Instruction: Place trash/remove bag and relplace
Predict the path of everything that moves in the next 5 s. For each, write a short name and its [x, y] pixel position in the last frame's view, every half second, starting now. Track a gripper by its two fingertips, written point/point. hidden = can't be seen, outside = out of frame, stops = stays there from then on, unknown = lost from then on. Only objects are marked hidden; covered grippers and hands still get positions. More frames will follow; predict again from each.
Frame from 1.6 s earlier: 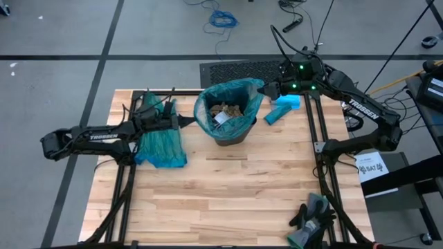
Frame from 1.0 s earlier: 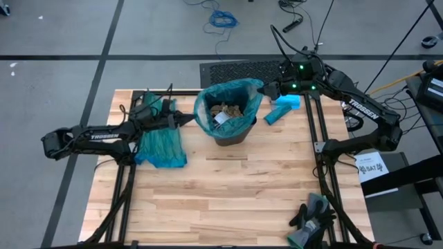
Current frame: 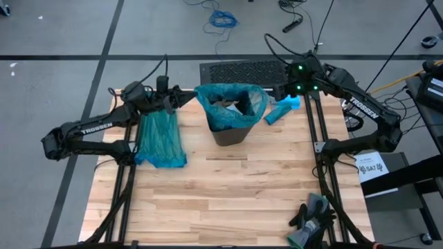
robot's left gripper: [198, 93]/[198, 93] [199, 95]/[199, 95] [199, 93]/[199, 93] [202, 89]/[202, 89] [214, 80]/[214, 80] [224, 84]/[224, 84] [224, 88]/[224, 88] [224, 88]/[224, 88] [225, 90]/[225, 90] [226, 91]/[226, 91] [228, 93]/[228, 93]
robot's right gripper: [269, 94]/[277, 92] [272, 115]/[277, 115] [263, 99]/[264, 101] [251, 96]/[250, 96] [239, 91]/[238, 90] [226, 97]/[225, 95] [225, 95]/[226, 92] [224, 94]/[225, 91] [223, 97]/[224, 94] [220, 98]/[222, 96] [217, 97]/[217, 97]

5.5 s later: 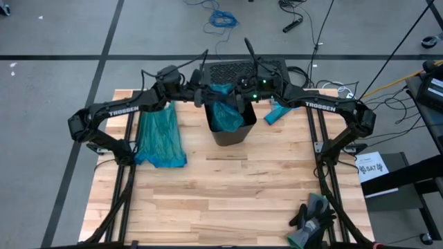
teal bag filled with trash: [226, 110] [226, 108] [234, 95] [243, 80] [262, 72] [277, 93] [284, 116] [281, 127] [279, 135] stops
robot's left gripper: [227, 97]/[227, 98] [218, 94]/[217, 96] [204, 94]/[204, 97] [188, 100]/[190, 103] [183, 105]/[185, 109] [181, 105]/[183, 109] [176, 104]/[178, 107] [175, 112]/[177, 114] stops
robot's right gripper: [218, 98]/[218, 98] [219, 93]/[219, 93] [225, 75]/[225, 75] [237, 51]/[237, 51] [275, 35]/[275, 35] [301, 56]/[301, 56] [301, 88]/[301, 88] [288, 115]/[288, 115] [293, 124]/[293, 124] [289, 121]/[291, 122] [295, 122]/[301, 122]

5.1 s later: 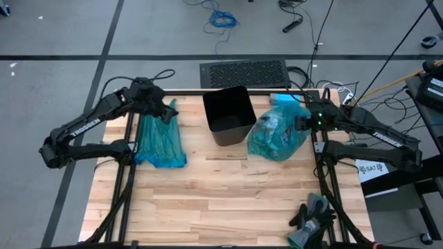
empty teal trash bag: [161, 133] [161, 133] [161, 133] [161, 133] [161, 132] [165, 134] [175, 131] [178, 110] [204, 87] [231, 64] [234, 73]
robot's left gripper: [175, 111]/[178, 114] [182, 125]/[184, 129] [174, 147]/[174, 153] [161, 159]/[161, 165] [156, 156]/[155, 162] [157, 157]/[157, 157] [168, 134]/[168, 134] [165, 90]/[165, 90] [183, 54]/[183, 54] [195, 25]/[195, 25] [206, 32]/[206, 32]
robot's right gripper: [295, 124]/[301, 124] [298, 119]/[304, 119] [301, 115]/[306, 115] [301, 115]/[306, 115] [301, 114]/[307, 114] [301, 114]/[307, 114] [300, 113]/[305, 112] [298, 113]/[303, 113] [288, 114]/[293, 113] [267, 112]/[271, 111] [250, 83]/[250, 80]

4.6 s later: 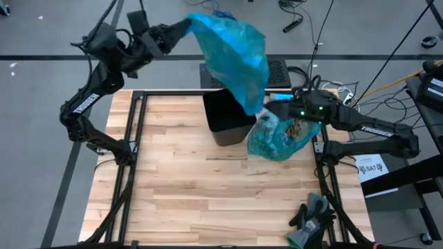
empty teal trash bag: [235, 58] [233, 77] [236, 83] [213, 86] [210, 88] [222, 81] [225, 86] [226, 101] [230, 106] stops
robot's left gripper: [192, 20]/[192, 20] [210, 36]/[210, 36] [213, 60]/[213, 60] [194, 52]/[194, 52] [200, 63]/[200, 63] [201, 65]/[201, 65] [202, 69]/[202, 69] [204, 82]/[204, 82] [207, 92]/[207, 92] [215, 87]/[215, 87] [219, 114]/[219, 114]
robot's right gripper: [264, 106]/[267, 105] [244, 78]/[244, 75] [237, 61]/[237, 57] [220, 85]/[221, 81] [220, 76]/[220, 73] [231, 55]/[229, 53] [232, 58]/[229, 56] [230, 71]/[226, 69] [233, 76]/[229, 74] [230, 72]/[227, 71] [225, 87]/[223, 85]

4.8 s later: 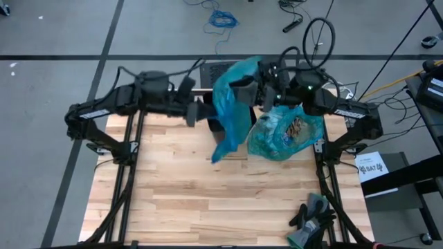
empty teal trash bag: [233, 106] [227, 104] [223, 103] [222, 99] [223, 97] [221, 98] [216, 98] [219, 100] stops
robot's left gripper: [220, 110]/[220, 110] [209, 99]/[209, 99] [197, 90]/[197, 90] [191, 79]/[191, 79] [190, 79]/[190, 79] [191, 77]/[191, 77] [191, 73]/[191, 73] [191, 73]/[191, 73] [195, 76]/[195, 76] [201, 77]/[201, 77] [204, 79]/[204, 79]
robot's right gripper: [225, 88]/[223, 86] [218, 79]/[218, 78] [221, 89]/[225, 88] [219, 102]/[223, 100] [237, 69]/[242, 69] [243, 86]/[248, 84] [225, 106]/[228, 103] [226, 107]/[229, 105] [245, 86]/[248, 84] [243, 101]/[246, 98] [238, 105]/[241, 102]

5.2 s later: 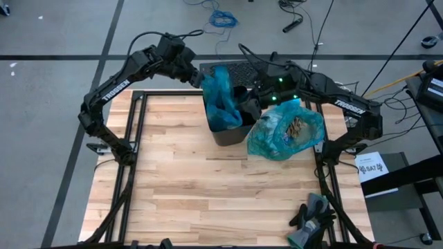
empty teal trash bag: [221, 102] [222, 102] [224, 103] [226, 103] [227, 102] [226, 102] [228, 107] stops
robot's left gripper: [203, 78]/[203, 78] [203, 78]/[203, 78] [197, 90]/[197, 90] [185, 99]/[185, 99] [184, 94]/[184, 94] [187, 90]/[187, 90] [186, 105]/[186, 105] [186, 111]/[186, 112] [190, 108]/[191, 108] stops
robot's right gripper: [235, 106]/[238, 103] [228, 111]/[231, 107] [241, 108]/[241, 108] [250, 97]/[250, 97] [255, 89]/[255, 89] [253, 88]/[253, 88] [258, 99]/[258, 99] [261, 100]/[261, 100] [259, 97]/[260, 96] [263, 92]/[267, 90] [244, 92]/[246, 89]

